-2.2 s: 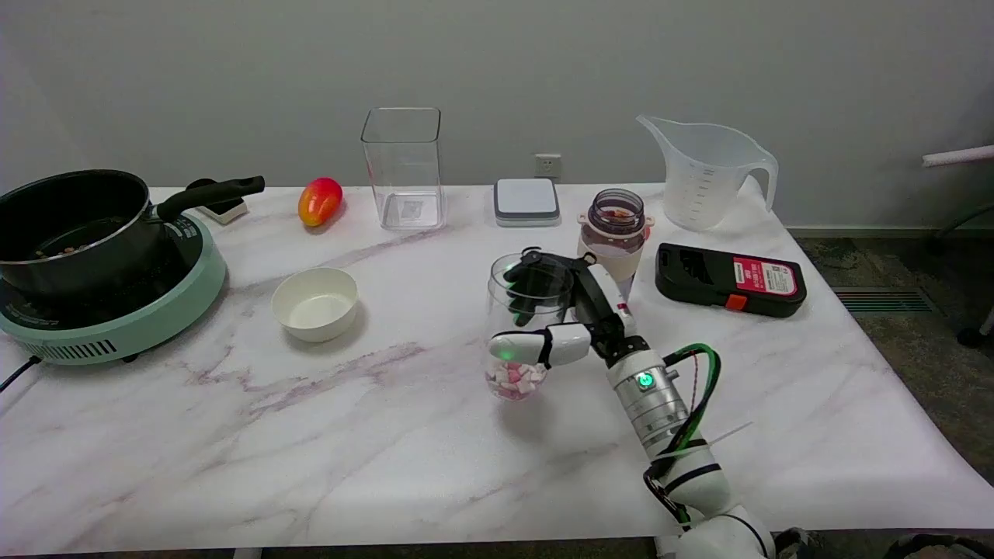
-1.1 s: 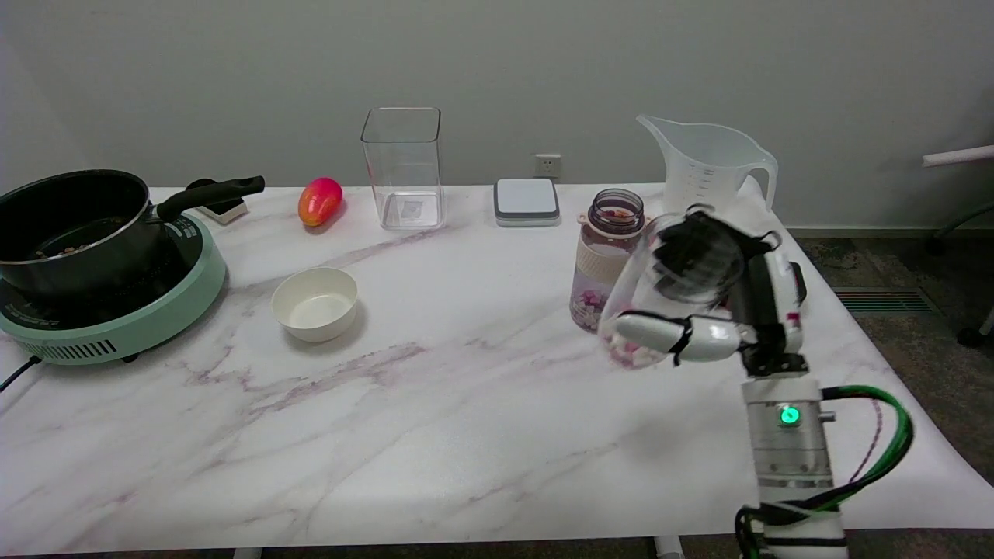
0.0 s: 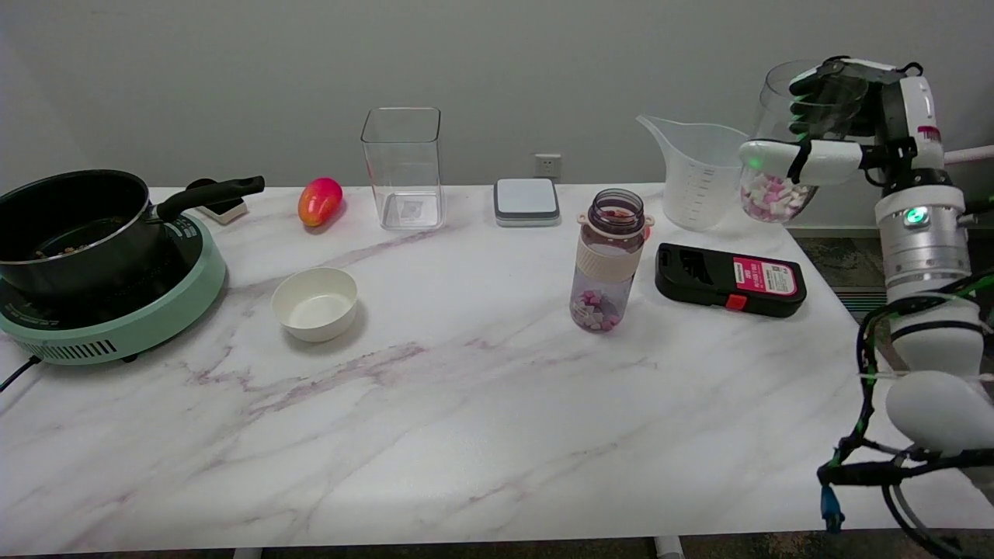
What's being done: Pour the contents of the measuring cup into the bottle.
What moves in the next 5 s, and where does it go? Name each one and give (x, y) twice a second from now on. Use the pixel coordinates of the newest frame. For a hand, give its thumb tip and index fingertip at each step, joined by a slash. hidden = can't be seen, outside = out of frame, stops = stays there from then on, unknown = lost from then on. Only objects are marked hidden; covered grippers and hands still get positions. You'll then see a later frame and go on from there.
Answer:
clear measuring cup: (798, 140) (791, 130) (759, 132) (726, 145) (697, 165) (702, 175) (710, 172) (713, 162) (713, 158) (709, 165) (703, 164)
pink and white beads: (773, 197) (787, 185) (777, 183) (760, 188) (744, 197) (747, 200) (752, 194) (753, 180) (751, 173) (746, 178) (740, 175)
five-fingered robot hand: (741, 152)/(789, 87) (731, 152)/(780, 79) (704, 166)/(744, 84) (675, 191)/(705, 100) (649, 219)/(668, 123) (662, 233)/(671, 138) (669, 230)/(673, 137) (676, 220)/(672, 128) (678, 219)/(667, 128) (675, 228)/(659, 138) (673, 228)/(654, 140)

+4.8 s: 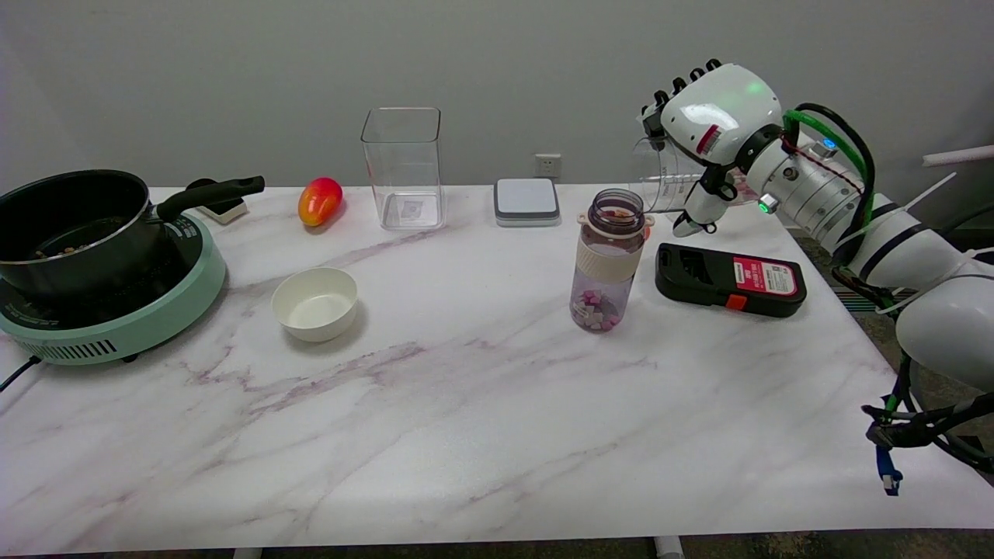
clear measuring cup: (705, 168) (701, 159) (696, 150) (693, 142) (693, 137) (693, 136) (693, 137) (686, 138) stops
pink and white beads: (742, 179) (735, 170) (728, 161) (720, 153) (706, 151) (697, 154) (691, 158) (680, 163) (645, 180) (619, 255) (601, 297)
five-fingered robot hand: (674, 231)/(655, 143) (672, 222)/(651, 135) (671, 213)/(647, 126) (670, 204)/(643, 119) (674, 198)/(643, 114) (677, 197)/(644, 114) (680, 200)/(645, 116) (677, 202)/(638, 121) stops

